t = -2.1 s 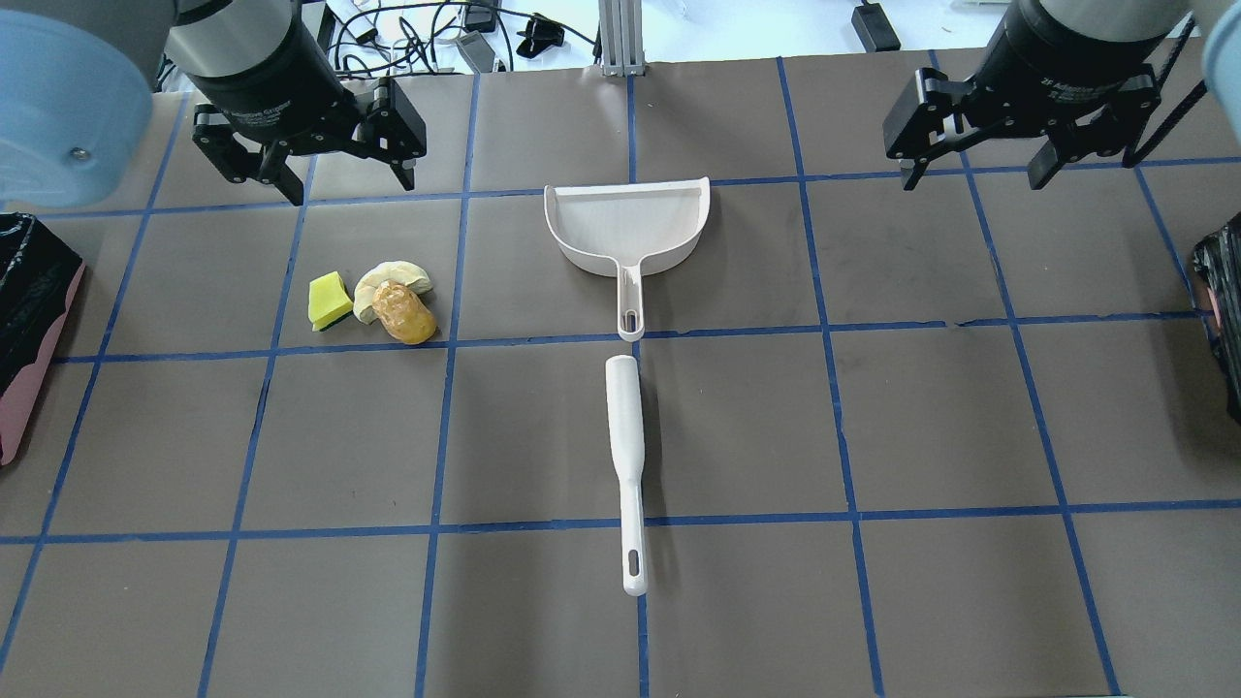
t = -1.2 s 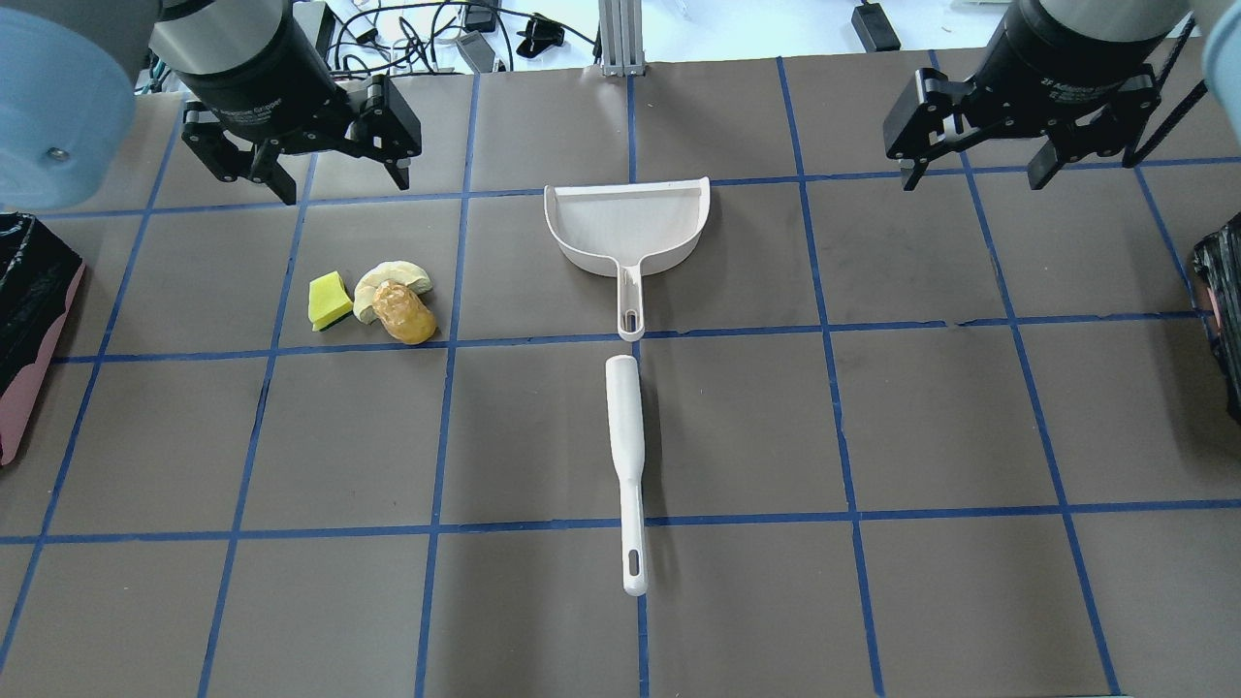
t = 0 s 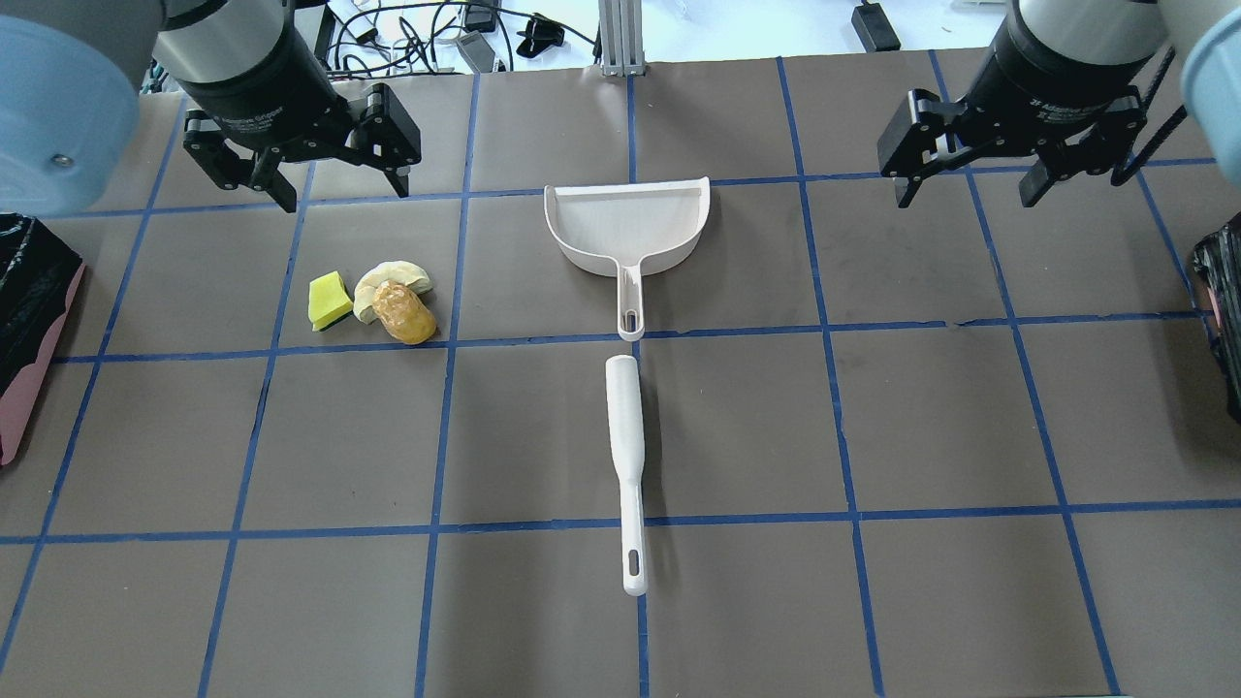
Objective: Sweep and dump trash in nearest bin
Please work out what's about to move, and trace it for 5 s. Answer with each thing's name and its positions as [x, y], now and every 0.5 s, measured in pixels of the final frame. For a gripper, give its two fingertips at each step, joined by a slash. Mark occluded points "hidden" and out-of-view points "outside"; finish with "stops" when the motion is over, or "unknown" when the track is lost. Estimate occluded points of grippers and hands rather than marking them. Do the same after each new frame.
white dustpan: [628, 235] [628, 235] [628, 235] [628, 235] [628, 235] [629, 235] [631, 236] [633, 238] [612, 229] [536, 208] [460, 187]
white brush: [626, 469] [626, 469] [626, 469] [626, 469] [626, 469] [626, 469] [624, 470] [621, 471] [619, 463] [612, 431] [605, 400]
robot's left gripper: [300, 206]/[402, 191] [314, 199]/[412, 183] [392, 187]/[478, 170] [505, 205]/[585, 198] [566, 248]/[639, 245] [579, 284]/[644, 284] [599, 294]/[658, 292] [614, 313]/[646, 313] [600, 299]/[625, 299] [501, 246]/[525, 252] [374, 232]/[395, 246]
robot's right gripper: [905, 197]/[1020, 197] [880, 253]/[993, 249] [737, 400]/[837, 388] [633, 532]/[724, 516] [593, 592]/[672, 578] [591, 587]/[659, 575] [595, 577]/[652, 571] [602, 575]/[647, 573] [614, 575]/[638, 574] [607, 561]/[631, 565] [581, 512]/[603, 520]

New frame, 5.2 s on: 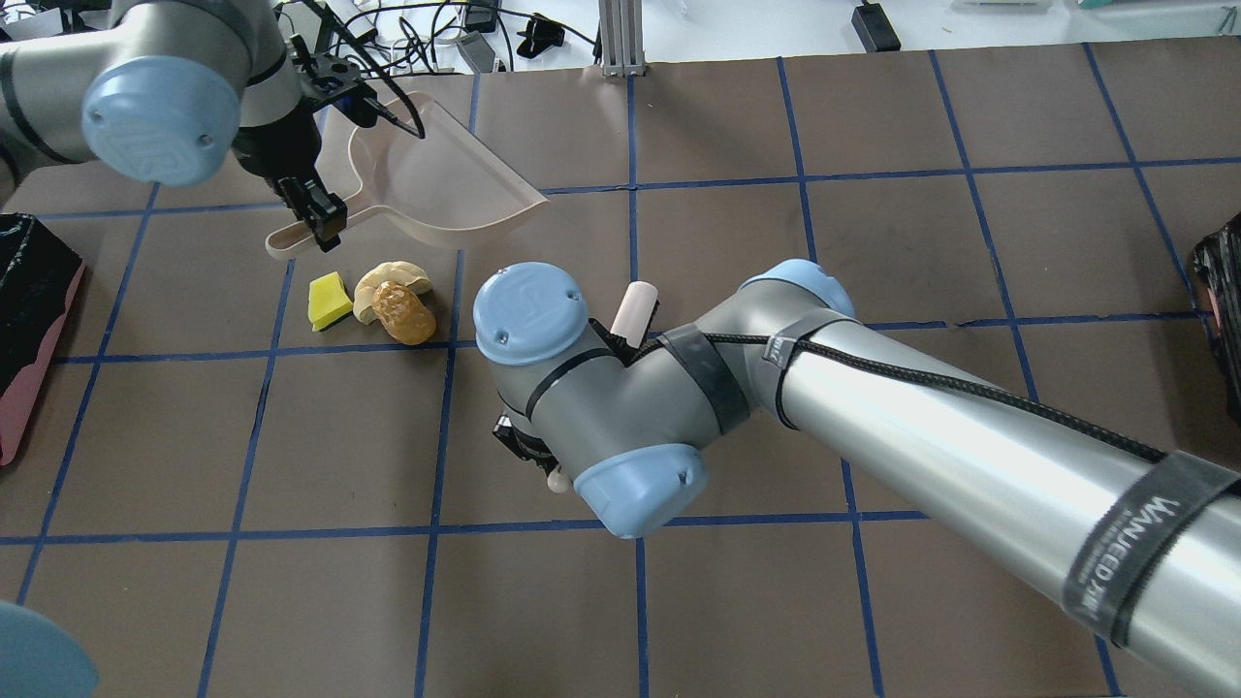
white dustpan: [423, 176] [331, 208] [247, 251] [228, 273] [228, 286] [228, 298] [229, 308] stops
white brush: [601, 384] [543, 361] hidden hidden hidden hidden hidden hidden hidden [304, 374] [311, 357]
yellow and green sponge piece: [328, 301] [328, 301] hidden [328, 301] [327, 298] [326, 295] [324, 284] [314, 248] [289, 262] [265, 276] hidden
pale curved food piece: [390, 285] [390, 285] hidden [390, 285] [388, 284] [386, 282] [379, 273] [354, 236] stops
brown bread roll: [403, 314] [403, 314] hidden hidden hidden hidden hidden hidden hidden hidden [219, 345]
robot's left gripper: [318, 231]/[336, 247] [211, 243]/[218, 262] [111, 260]/[107, 282] [98, 261]/[91, 283] [77, 269]/[69, 290] [101, 298]/[93, 318] [110, 302]/[103, 322] stops
robot's right gripper: [559, 474]/[580, 482] [499, 444]/[520, 452] [442, 432]/[462, 440] [386, 437]/[405, 445] [371, 439]/[390, 446] [370, 440]/[389, 447] [363, 438]/[383, 442] [339, 430]/[361, 428] [311, 453]/[333, 444] [298, 469]/[320, 459] [308, 458]/[332, 454]

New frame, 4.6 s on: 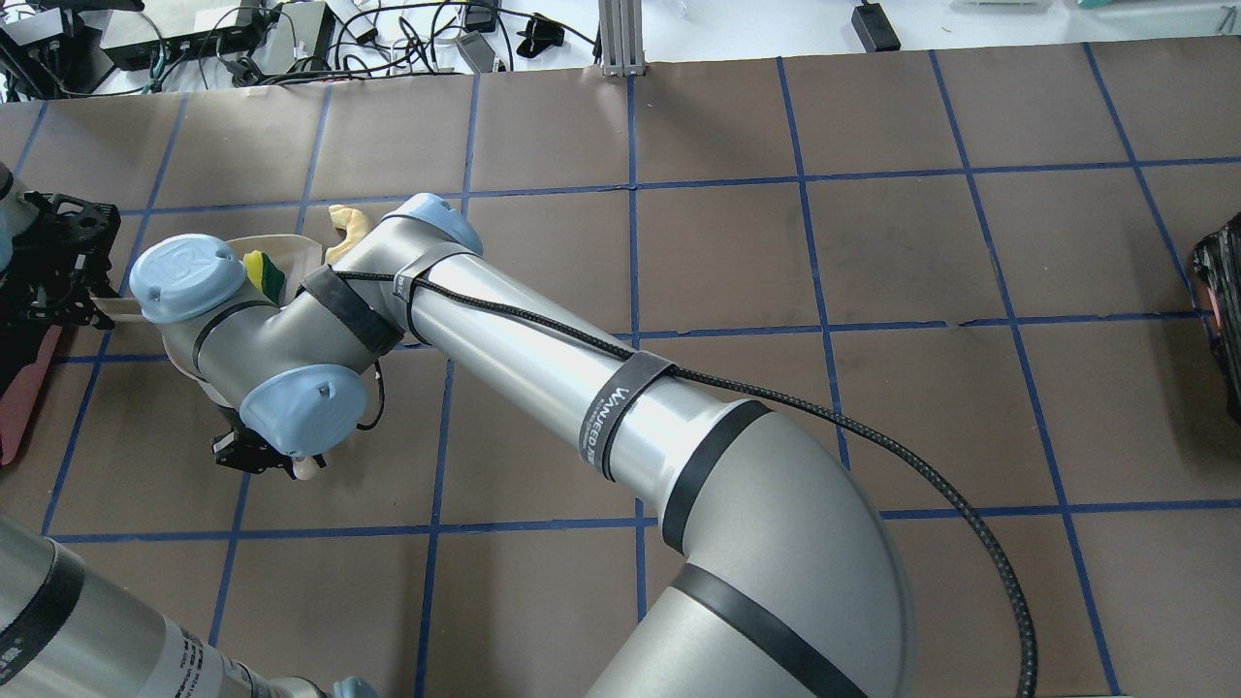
white dustpan: [229, 310] [227, 308] [219, 301] [210, 280] [223, 273] [227, 271] [227, 271] [227, 270] [212, 258] [118, 218] [22, 192]
white brush: [304, 374] [311, 355] [357, 266] [360, 240] [350, 258] [302, 285] [302, 285] [356, 254] [439, 283] [542, 378] [604, 434]
yellow and green sponge piece: [262, 277] hidden [255, 266] [243, 245] [256, 238] [225, 233] [225, 234] [222, 233] [202, 221] [102, 184] [6, 161]
pale curved food piece: [347, 235] [347, 235] hidden hidden hidden [233, 258] [235, 261] [238, 254] [221, 242] [126, 207] [35, 182]
brown bread roll: hidden [219, 345] [216, 332] [206, 311] [223, 302] [227, 301] [227, 301] [227, 301] [208, 293] [120, 260] [29, 240]
robot's left gripper: [115, 307]/[108, 327] [115, 306]/[108, 326] [102, 291]/[96, 311] [92, 268]/[85, 288] [112, 262]/[106, 282] [114, 261]/[108, 280] [115, 262]/[110, 281] [114, 261]/[108, 281] [88, 251]/[82, 271] outside outside
robot's right gripper: [298, 469]/[321, 460] [312, 454]/[335, 450] [359, 360]/[380, 362] [362, 326]/[383, 328] [357, 350]/[378, 348] [327, 375]/[347, 368] [325, 381]/[346, 373] [372, 357]/[395, 352] [447, 400]/[471, 396] [533, 482]/[558, 481] [586, 539]/[611, 541]

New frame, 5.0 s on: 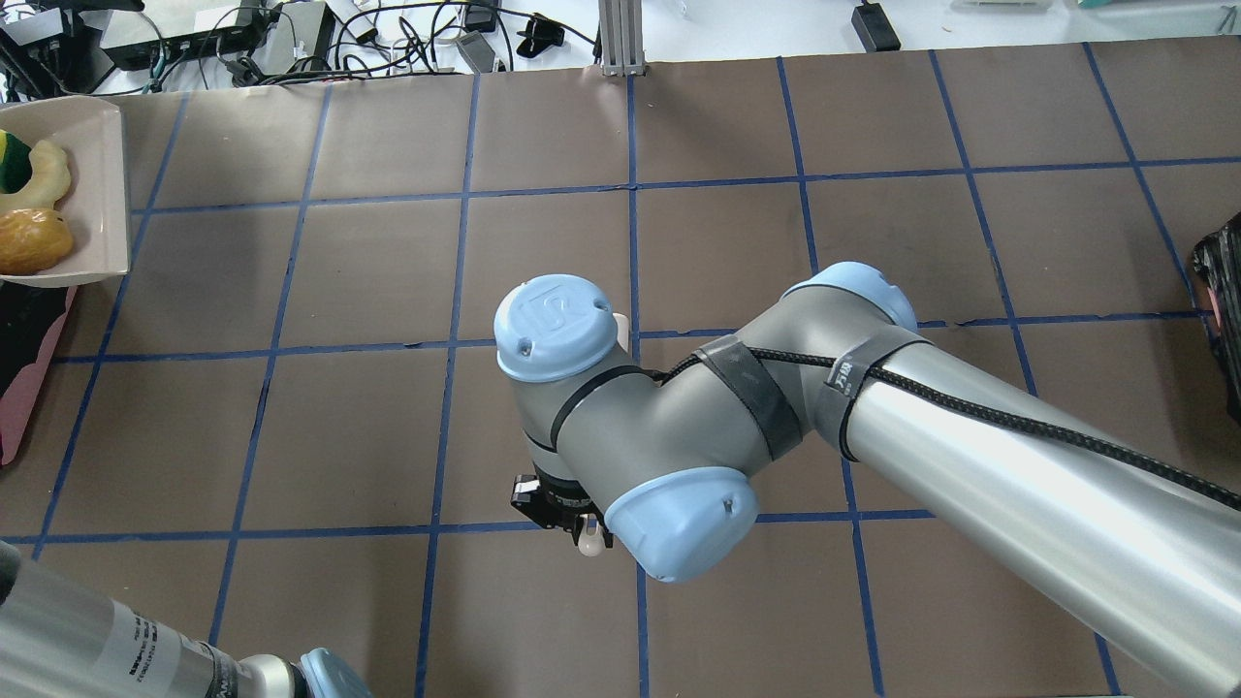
white dustpan: [23, 192] [7, 201] hidden hidden hidden hidden hidden hidden hidden hidden [39, 66]
white brush: [603, 432] [615, 459] [617, 470] [617, 475] [618, 477] [621, 477] [634, 483] stops
robot's right gripper: [584, 538]/[609, 540] [607, 560]/[631, 562] [606, 569]/[630, 572] [607, 573]/[631, 577] [610, 576]/[633, 580] [607, 574]/[642, 579] [602, 567]/[667, 571] [610, 506]/[685, 502] [584, 375]/[690, 365] [628, 318]/[739, 303] [821, 225]/[940, 207]

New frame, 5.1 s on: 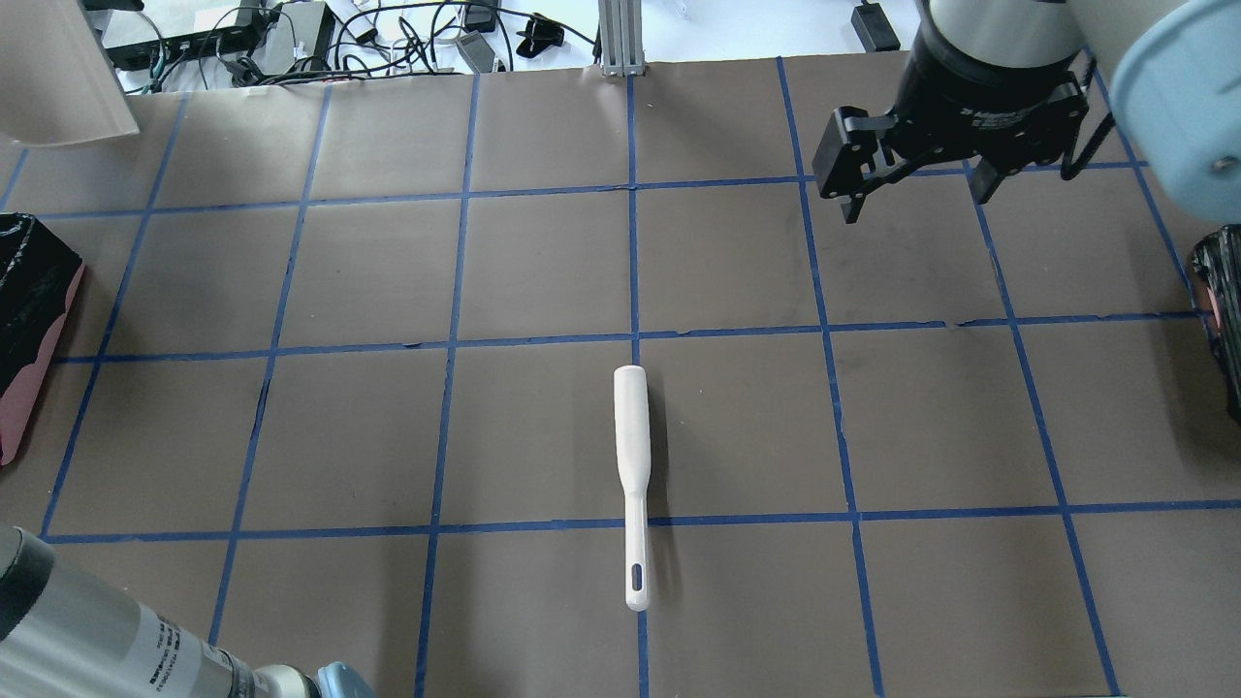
white dustpan: [39, 66] [145, 25] [244, 7] [364, 19] [493, 59] [569, 131] [603, 178] [624, 209] [624, 214] stops
robot's left gripper: outside outside/[13, 89] [137, 61]/[160, 76] [273, 81]/[299, 91] [436, 126]/[463, 130] [530, 217]/[556, 216] [580, 262]/[605, 260] [596, 281]/[621, 279] [601, 282]/[626, 280] [595, 280]/[634, 277] [568, 258]/[638, 252]

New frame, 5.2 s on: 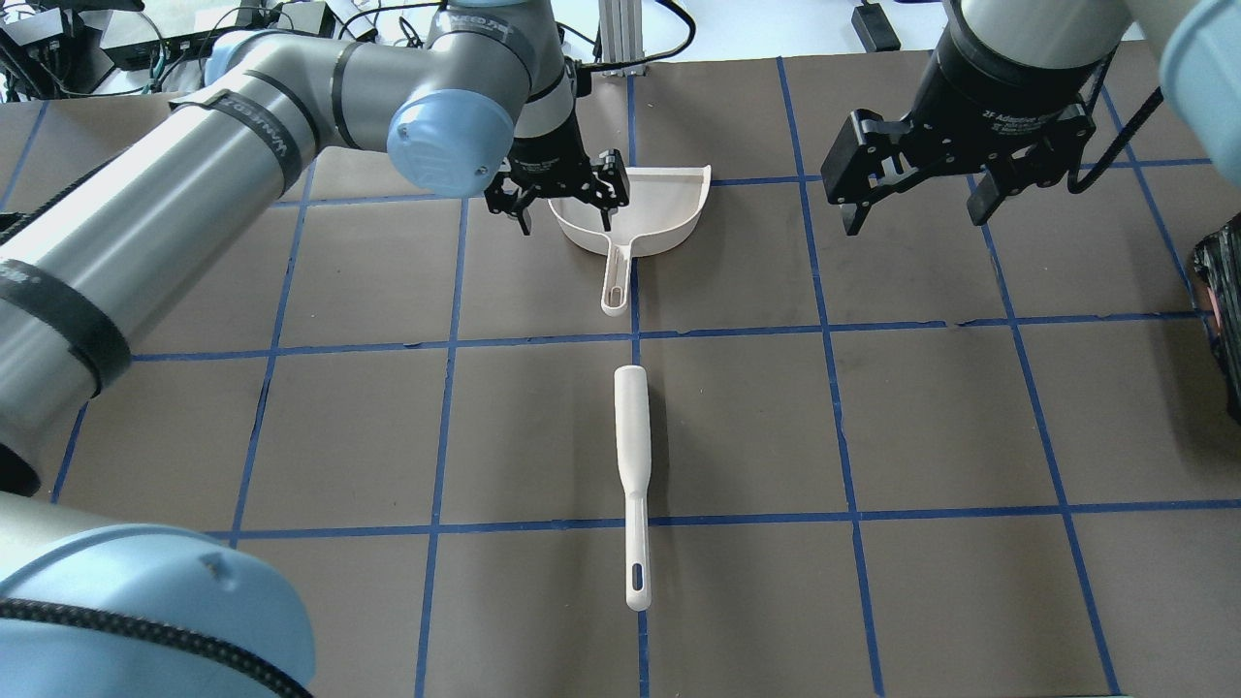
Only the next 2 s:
robot's left gripper: [528, 230]/[602, 225] [379, 172]/[463, 164] [300, 186]/[403, 175] [291, 240]/[400, 232] [290, 232]/[396, 227]

